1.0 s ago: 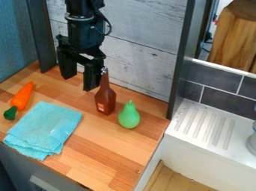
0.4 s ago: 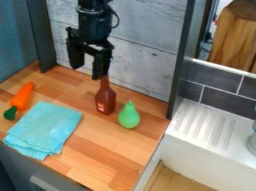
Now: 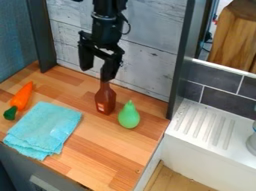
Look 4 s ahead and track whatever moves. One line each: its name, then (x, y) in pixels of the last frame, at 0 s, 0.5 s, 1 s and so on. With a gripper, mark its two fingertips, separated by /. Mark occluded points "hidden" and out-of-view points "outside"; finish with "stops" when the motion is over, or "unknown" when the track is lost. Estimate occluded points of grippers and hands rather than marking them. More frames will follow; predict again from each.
brown sauce bottle: (105, 96) (106, 95) (107, 97) (97, 95) (108, 144) (109, 161) (105, 158) stops
black robot gripper: (87, 69)/(106, 80) (96, 76)/(108, 82) (100, 81)/(108, 85) (85, 78)/(95, 82) (94, 123)/(102, 130) (100, 138)/(109, 147) (99, 136)/(110, 150) (107, 108)/(122, 123) (114, 81)/(134, 96)

